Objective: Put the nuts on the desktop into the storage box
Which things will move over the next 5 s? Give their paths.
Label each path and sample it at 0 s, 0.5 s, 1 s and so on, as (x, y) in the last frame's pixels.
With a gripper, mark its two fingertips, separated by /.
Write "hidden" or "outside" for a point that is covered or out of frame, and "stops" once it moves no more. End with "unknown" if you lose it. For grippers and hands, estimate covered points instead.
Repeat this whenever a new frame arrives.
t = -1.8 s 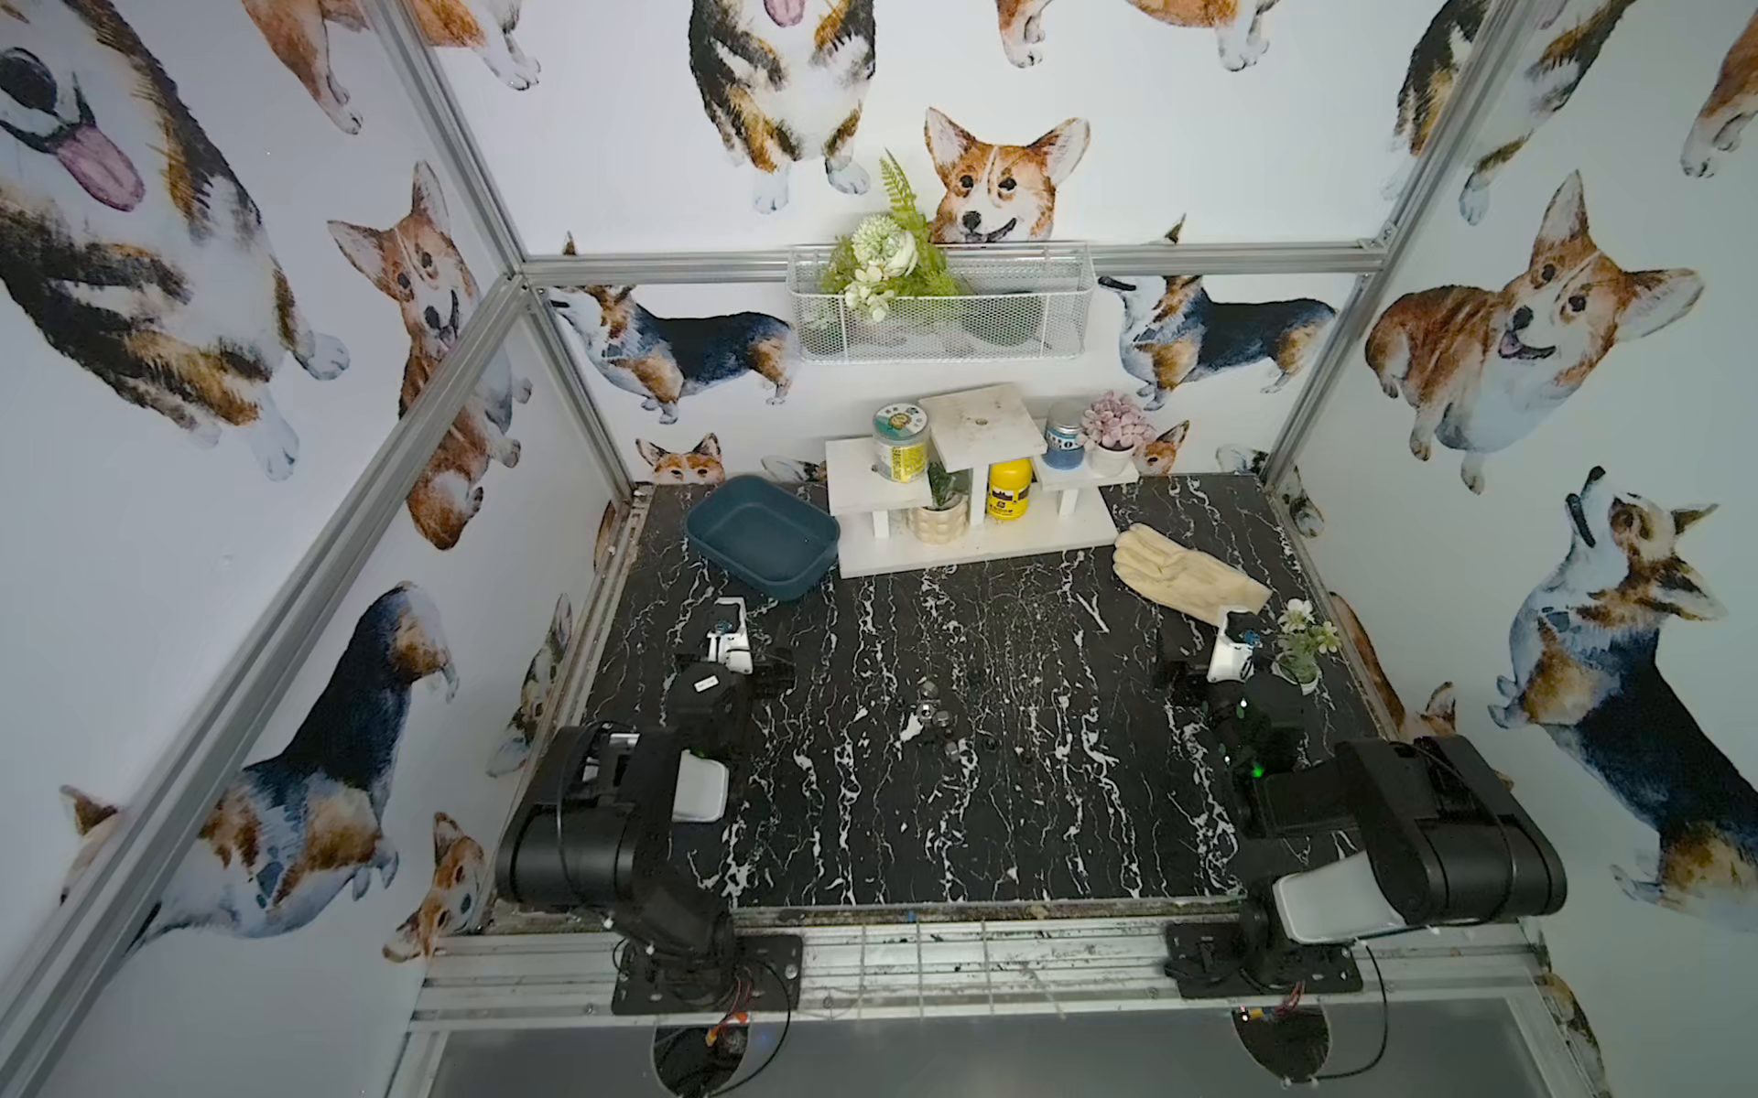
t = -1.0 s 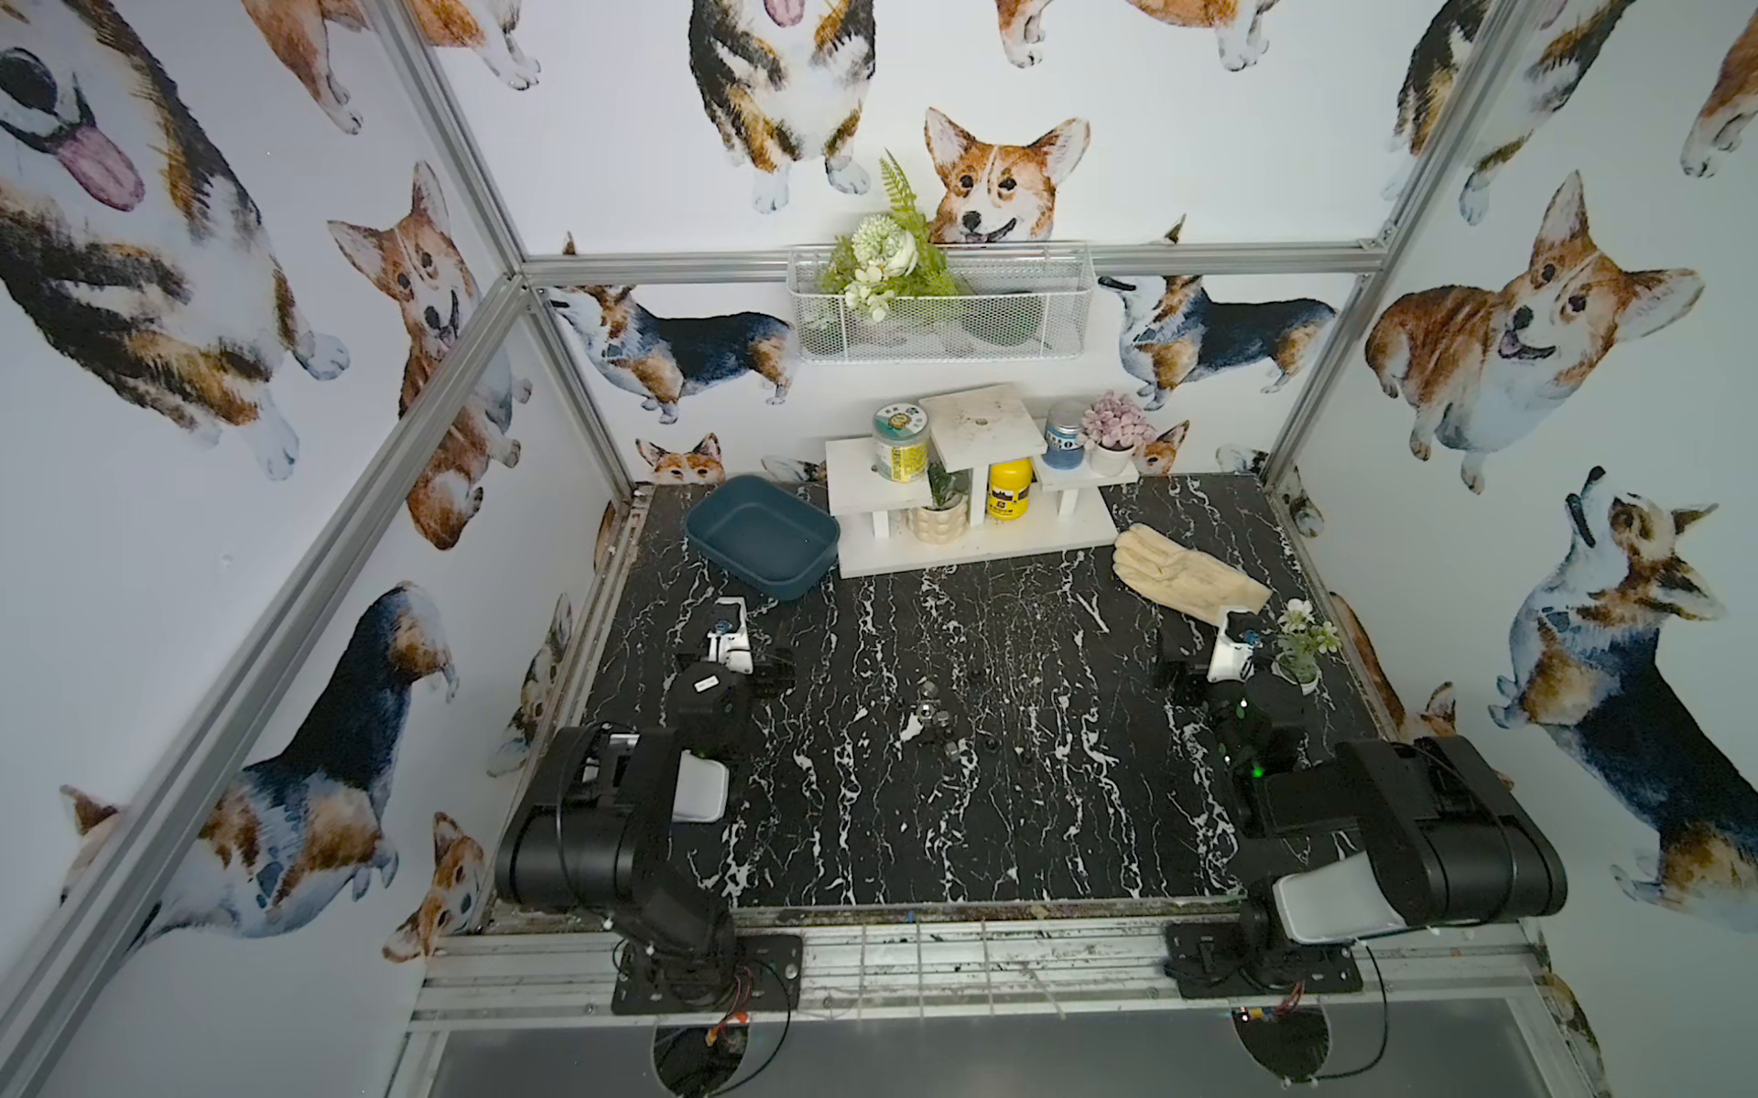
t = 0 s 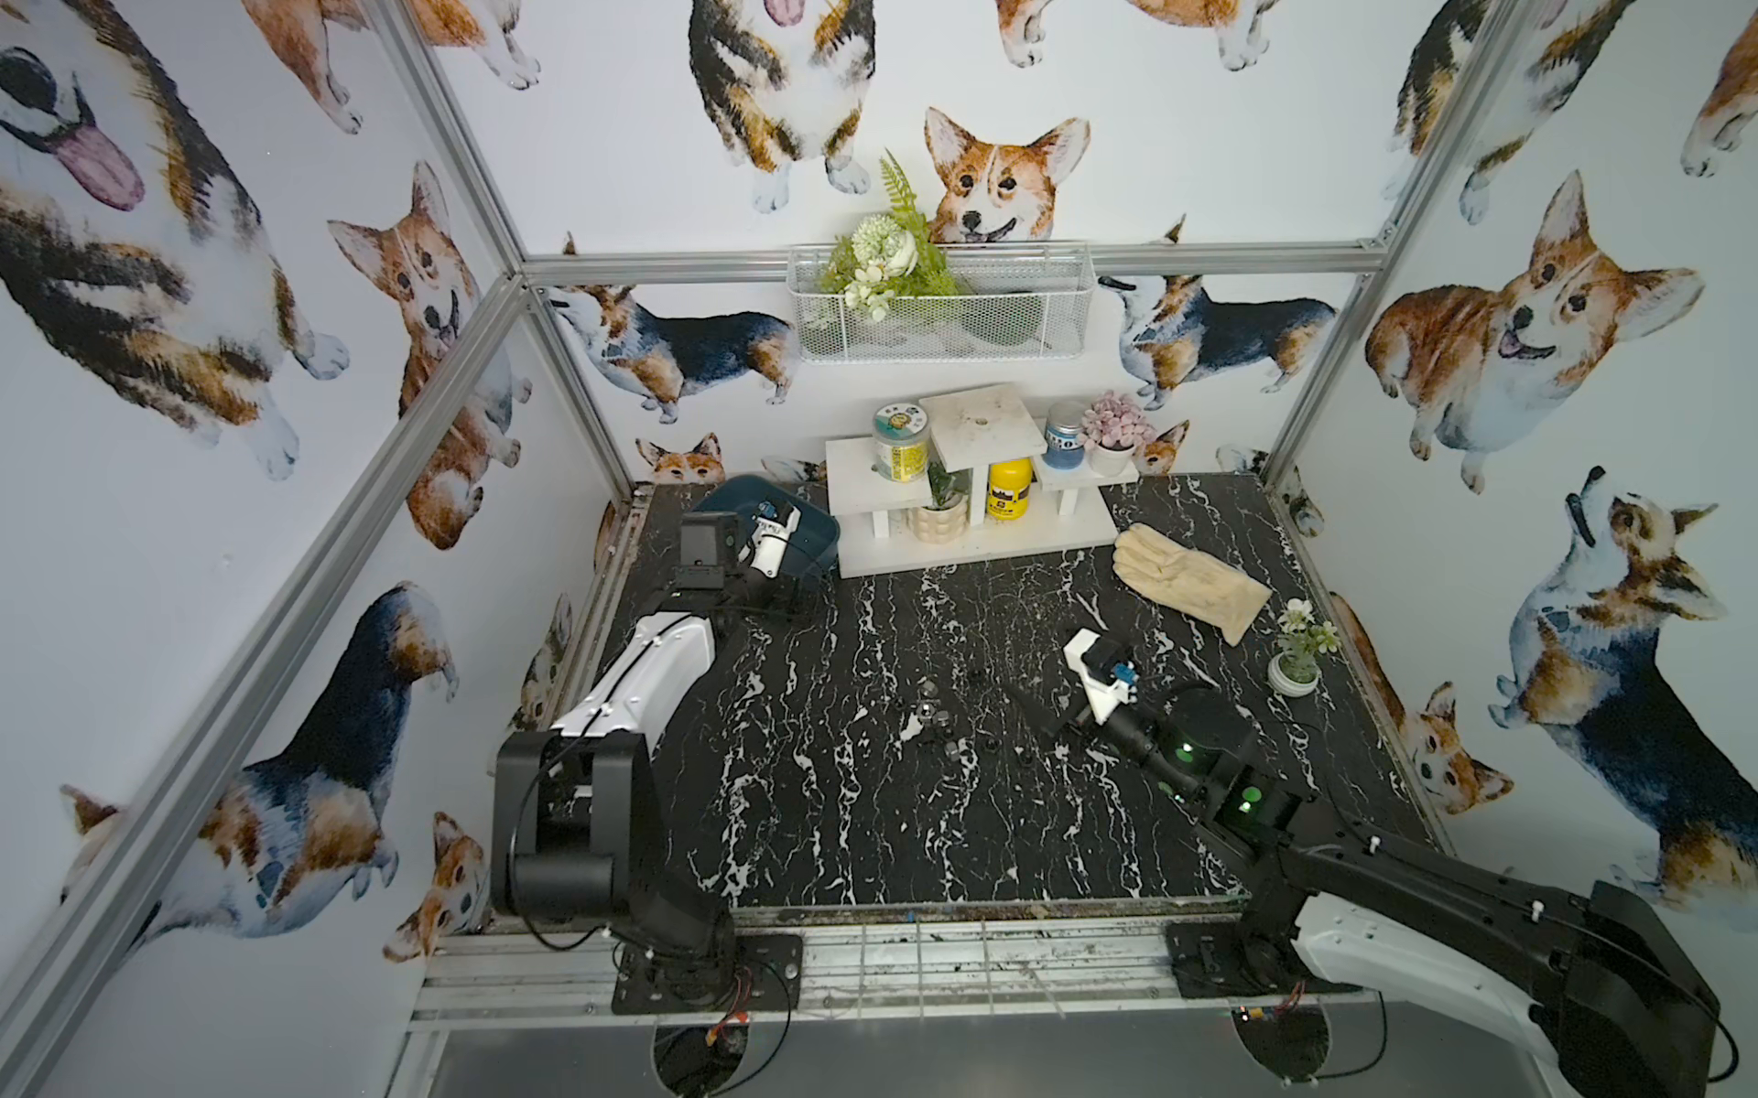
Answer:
dark teal storage box: (761, 535) (748, 529) (731, 538) (719, 585) (714, 606) (717, 608) (718, 609) (748, 614) (808, 620) (834, 619) (843, 618)
left gripper: (772, 568)/(821, 601) (777, 568)/(809, 592) (777, 571)/(791, 582) (781, 612)/(791, 621) (785, 625)/(793, 634) (787, 612)/(797, 618) (788, 605)/(799, 611) (817, 608)/(828, 613) (877, 612)/(887, 617) (908, 607)/(916, 619) (889, 599)/(895, 626)
right gripper: (1005, 689)/(1058, 659) (985, 727)/(1021, 692) (967, 752)/(992, 716) (951, 736)/(972, 699) (970, 712)/(982, 672) (965, 713)/(970, 670) (949, 718)/(952, 675) (949, 712)/(953, 670) (958, 705)/(965, 665) (967, 700)/(975, 661) (954, 693)/(961, 652)

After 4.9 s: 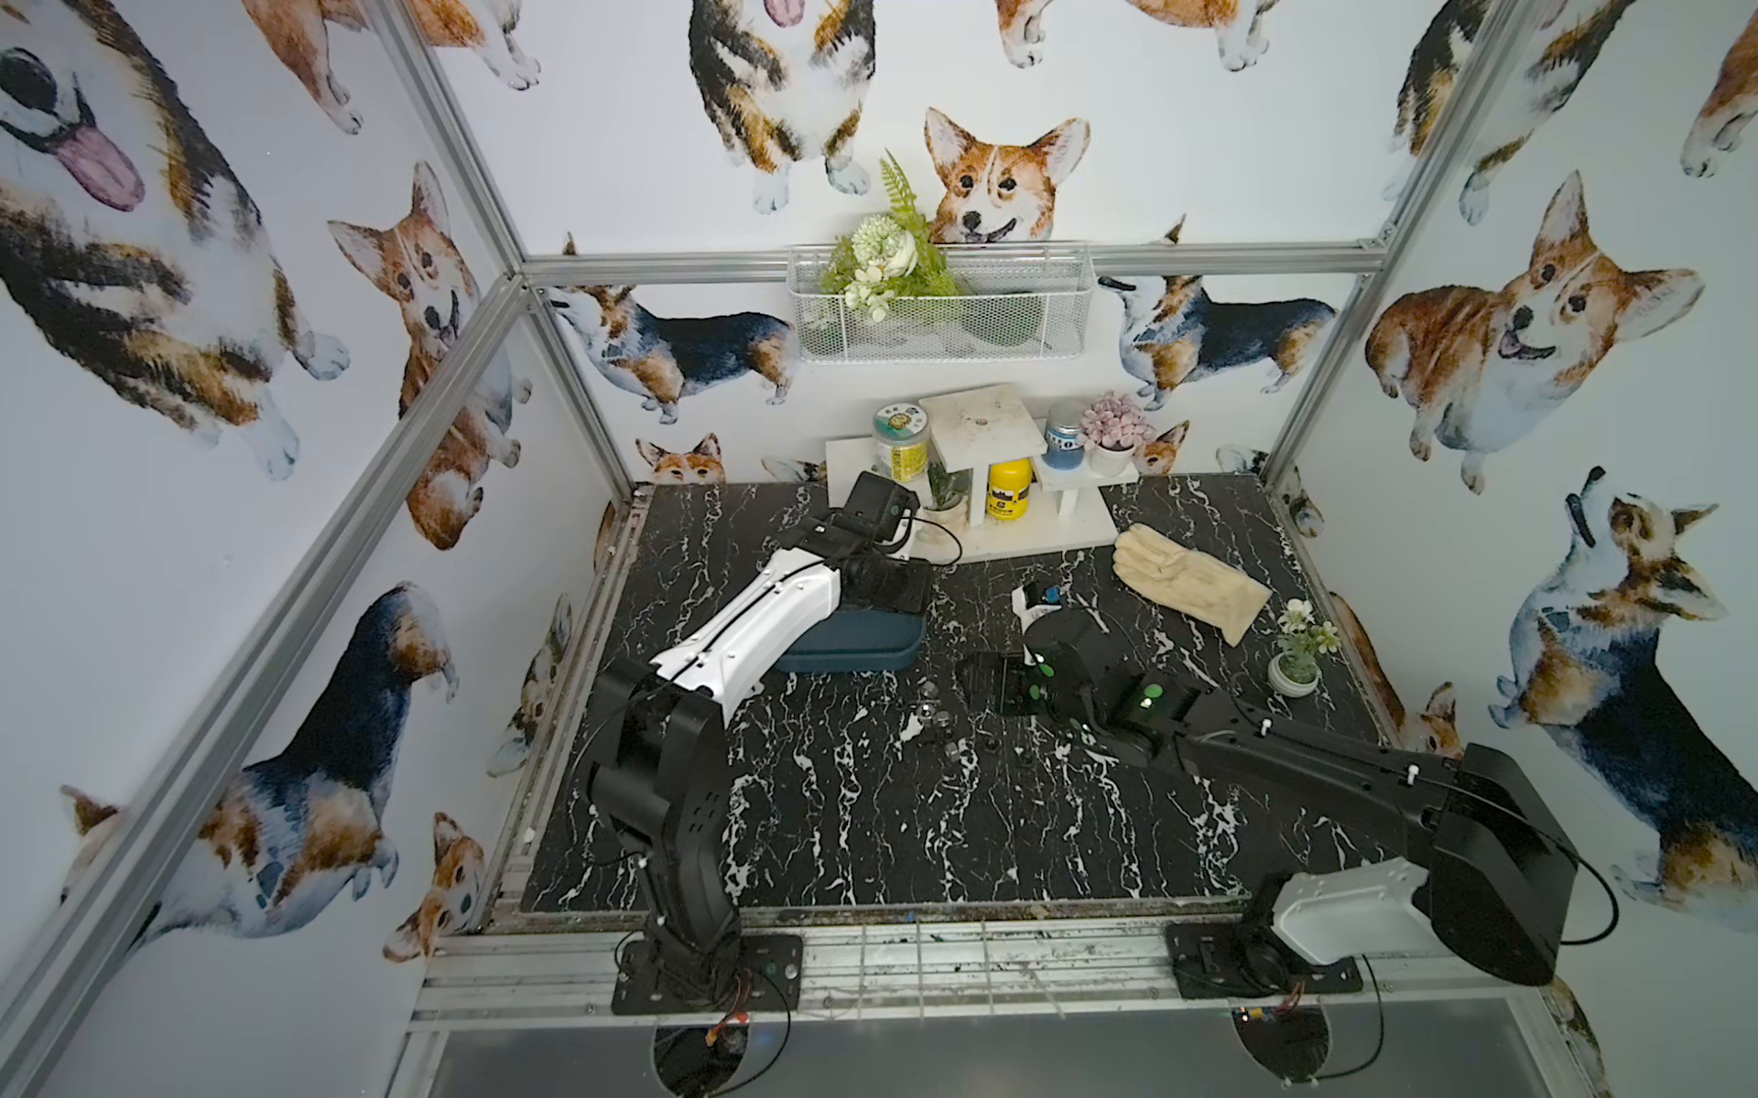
left gripper: (915, 593)/(923, 618) (817, 614)/(817, 649) (750, 638)/(743, 680) (742, 667)/(731, 711) (756, 677)/(743, 722) (781, 691)/(765, 737) (798, 702)/(777, 749) (808, 707)/(786, 752) (816, 708)/(794, 752) (838, 692)/(818, 733) (861, 689)/(844, 728)
right gripper: (961, 700)/(970, 659) (933, 674)/(938, 634) (915, 652)/(918, 620) (915, 640)/(918, 626) (942, 654)/(944, 632) (981, 689)/(981, 649) (1022, 758)/(1019, 720) (1021, 769)/(1021, 739) (1019, 765)/(1019, 747) (1005, 749)/(1005, 737) (954, 738)/(954, 727)

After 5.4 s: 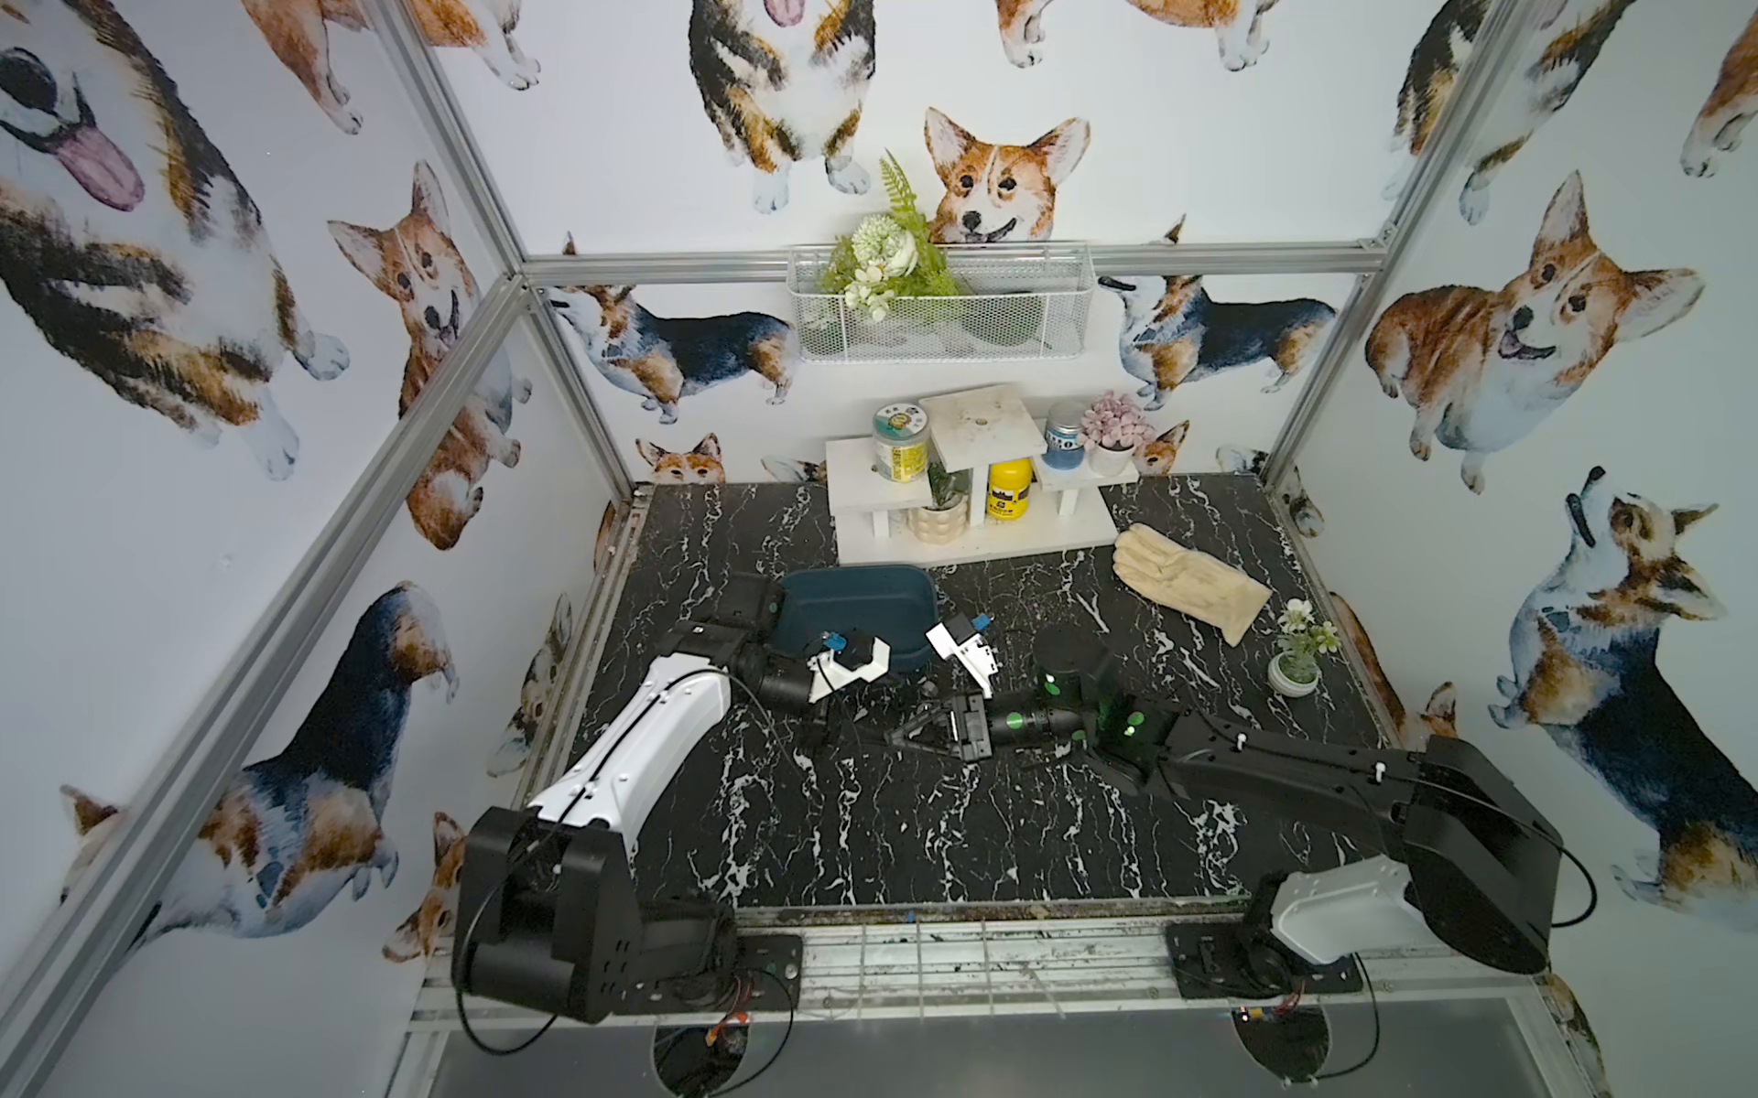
small black nut: (893, 727) (896, 714) (896, 708) hidden hidden hidden hidden hidden (868, 618) stops
left gripper: (879, 697)/(865, 736) (896, 700)/(884, 727) (898, 700)/(893, 711) (888, 680)/(882, 691) (874, 643)/(868, 654) (830, 615)/(821, 626) (808, 609)/(795, 618) (815, 610)/(794, 623) (832, 612)/(805, 642) (832, 629)/(802, 667) (857, 647)/(829, 685)
right gripper: (893, 733)/(893, 722) (896, 719)/(896, 708) (896, 722)/(898, 703) (905, 723)/(909, 690) (918, 714)/(925, 678) (942, 713)/(948, 675) (956, 725)/(961, 686) (974, 745)/(976, 705) (981, 760)/(981, 722) (981, 752)/(981, 736) (974, 749)/(975, 736)

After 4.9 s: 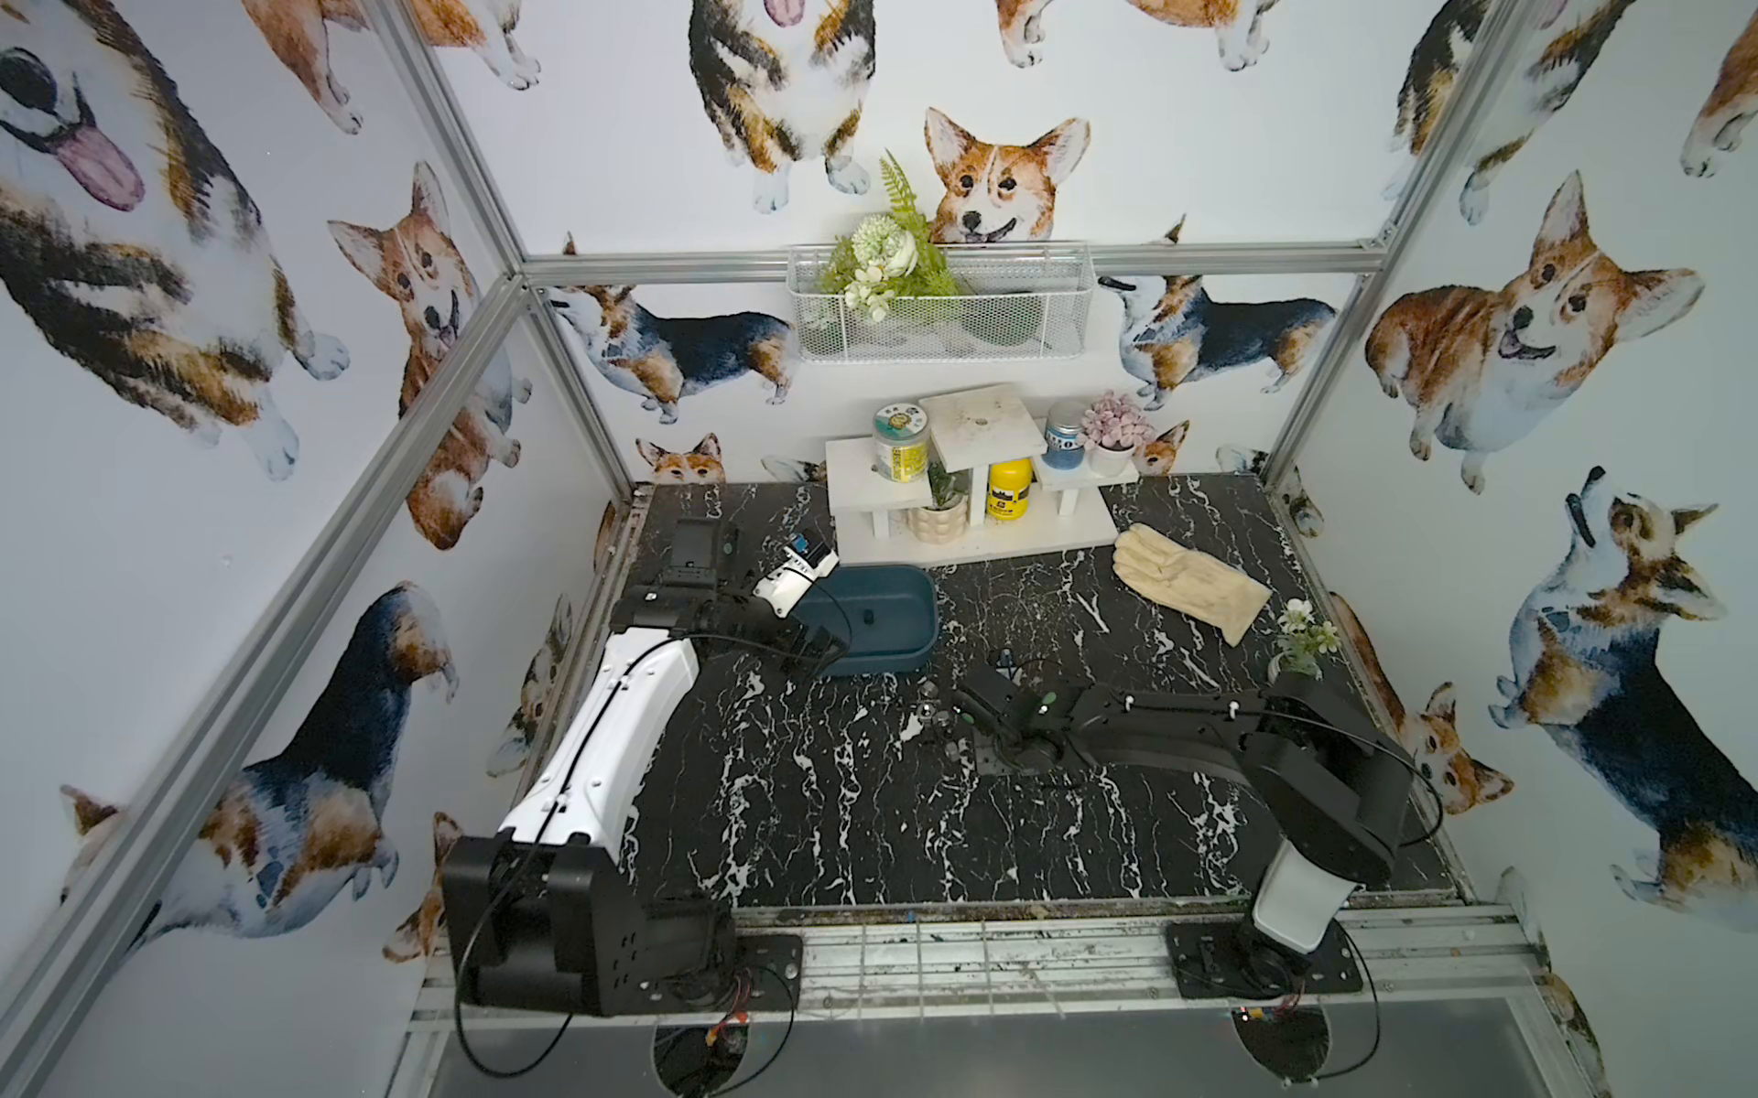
small black nut: hidden hidden (923, 725) (920, 714) hidden hidden hidden hidden hidden hidden (810, 630)
left gripper: (843, 642)/(816, 681) (894, 659)/(865, 696) (927, 687)/(897, 720) (931, 699)/(908, 724) (931, 703)/(922, 712) (902, 651)/(894, 661) (856, 618)/(848, 629) (819, 609)/(810, 620) (819, 617)/(808, 626) (824, 618)/(805, 630) (832, 605)/(808, 626)
right gripper: (981, 752)/(981, 738) (956, 741)/(960, 729) (923, 731)/(929, 720) (918, 720)/(923, 709) (923, 729)/(938, 701) (923, 749)/(941, 715) (927, 764)/(941, 727) (932, 770)/(939, 731) (933, 765)/(939, 725) (939, 758)/(945, 717) (950, 744)/(955, 703)

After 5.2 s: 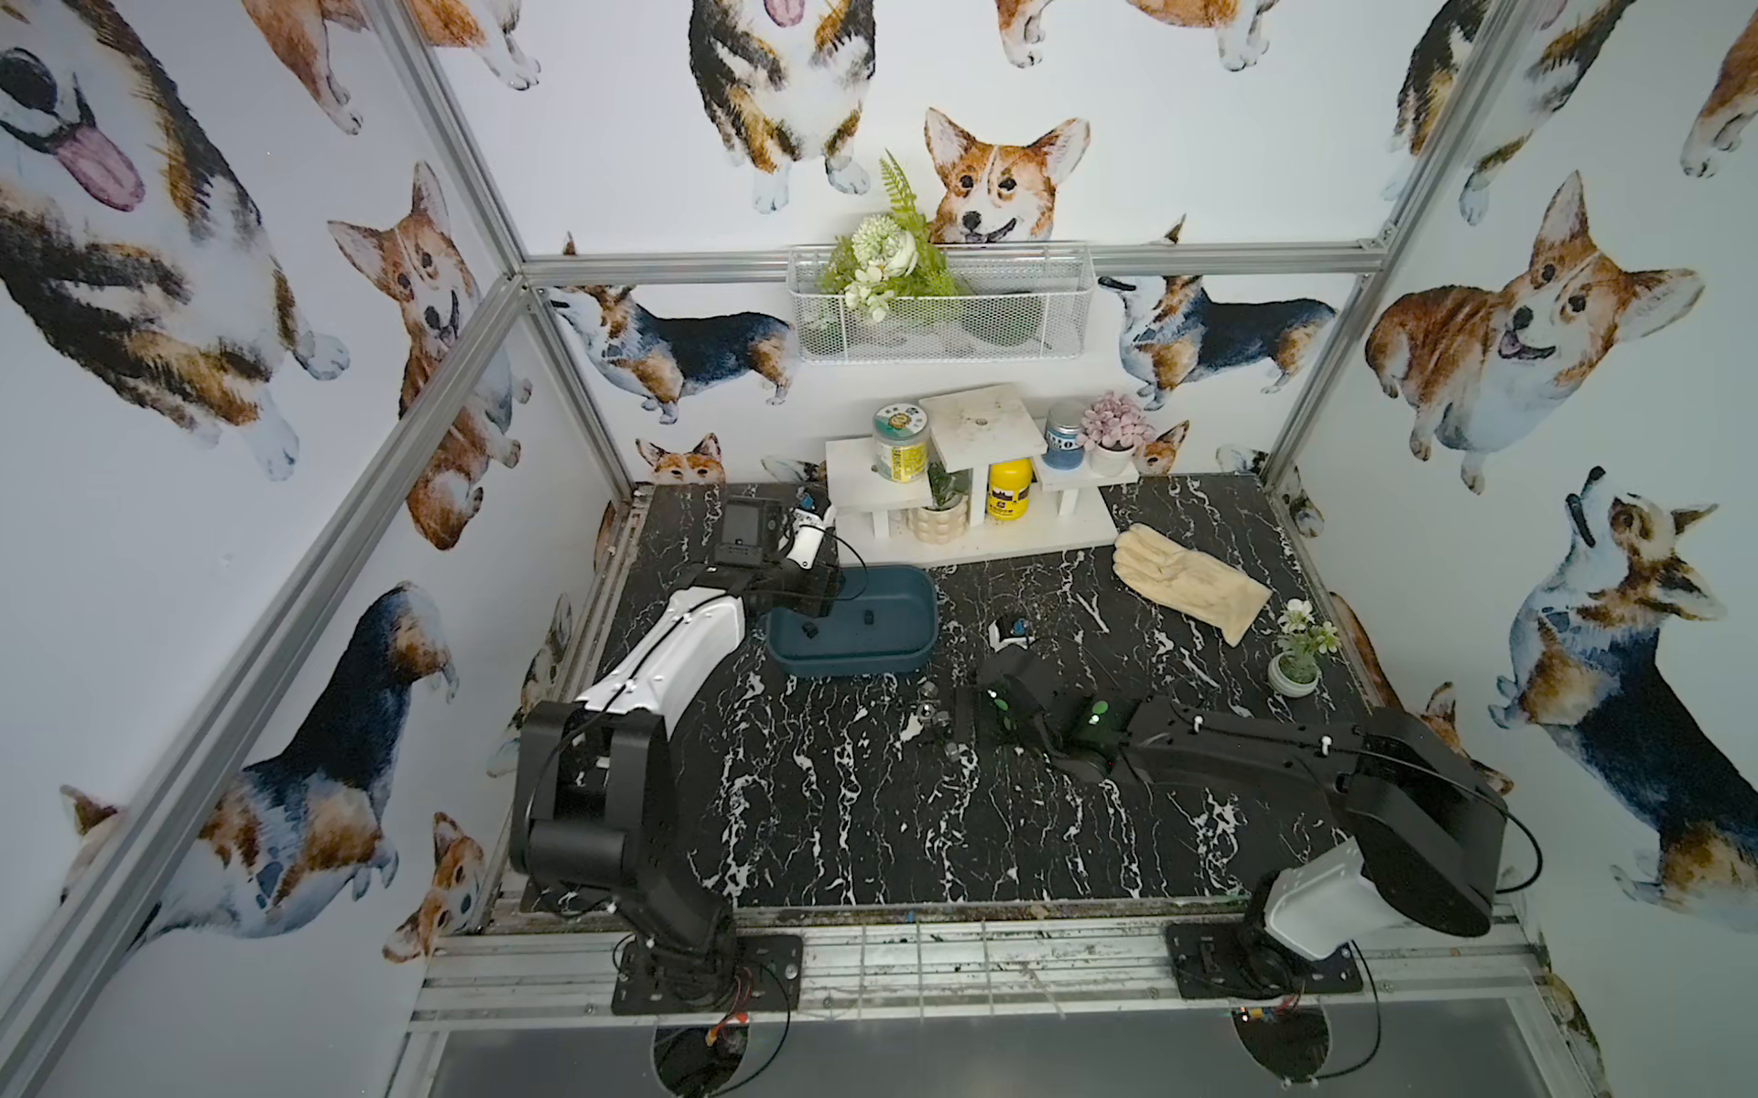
left gripper: (835, 596)/(813, 620) (830, 627)/(803, 665) (815, 672)/(787, 709) (814, 684)/(786, 719) (818, 684)/(791, 719) (831, 684)/(809, 722) (874, 676)/(853, 713) (914, 668)/(895, 702) (930, 663)/(917, 684) (933, 666)/(926, 678) (929, 660)/(924, 671)
right gripper: (956, 736)/(959, 694) (953, 716)/(954, 679) (951, 699)/(951, 679) (955, 693)/(955, 680) (961, 692)/(961, 678) (949, 692)/(949, 678) (930, 689)/(931, 677) (917, 684)/(920, 673) (927, 678)/(930, 667) (930, 681)/(936, 663) (937, 681)/(946, 653)

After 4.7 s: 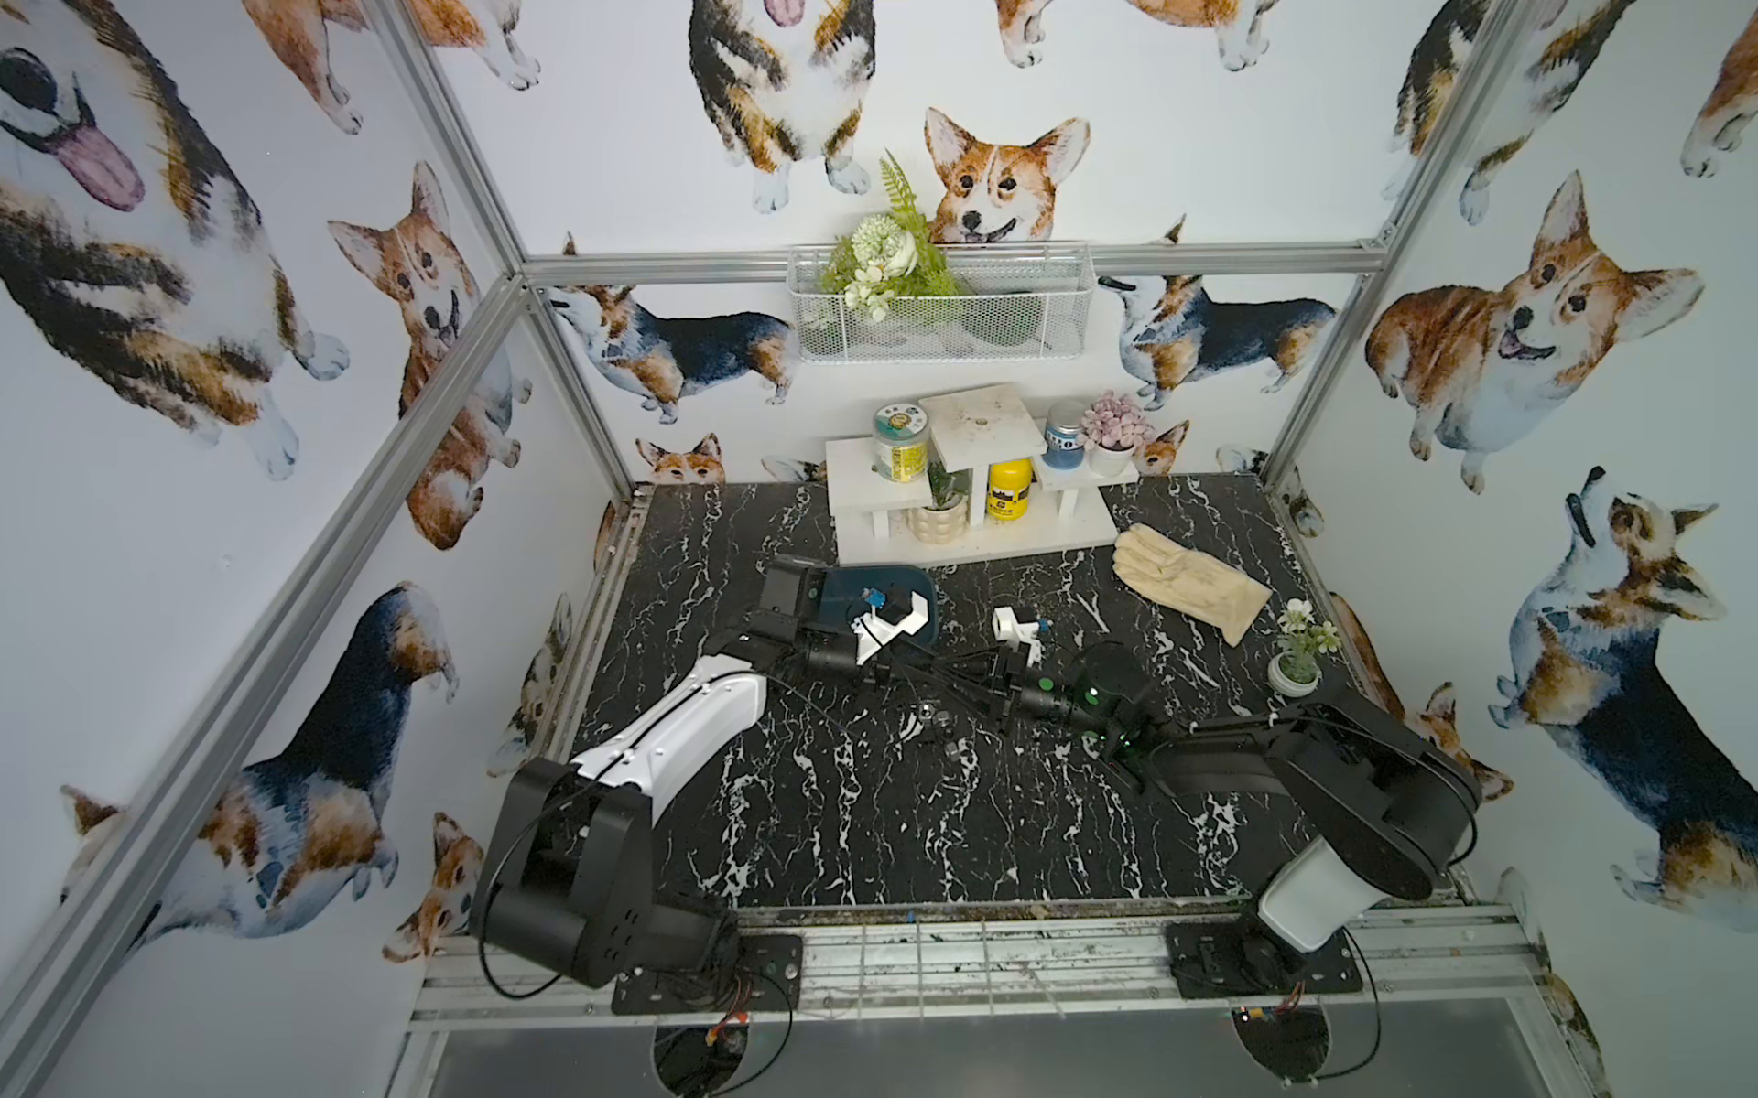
left gripper: (934, 667)/(928, 678) (925, 653)/(919, 664) (906, 634)/(899, 645) (849, 614)/(839, 625) (823, 618)/(812, 627) (830, 614)/(806, 624) (834, 601)/(809, 619) (830, 624)/(802, 654) (816, 660)/(786, 696) (797, 692)/(767, 725) (802, 692)/(772, 725)
right gripper: (931, 684)/(939, 659) (942, 679)/(952, 648) (949, 678)/(960, 641) (953, 690)/(959, 652) (964, 703)/(970, 664) (967, 714)/(970, 674) (984, 719)/(987, 677) (962, 740)/(963, 700) (941, 760)/(941, 723) (939, 767)/(939, 740) (950, 751)/(950, 736)

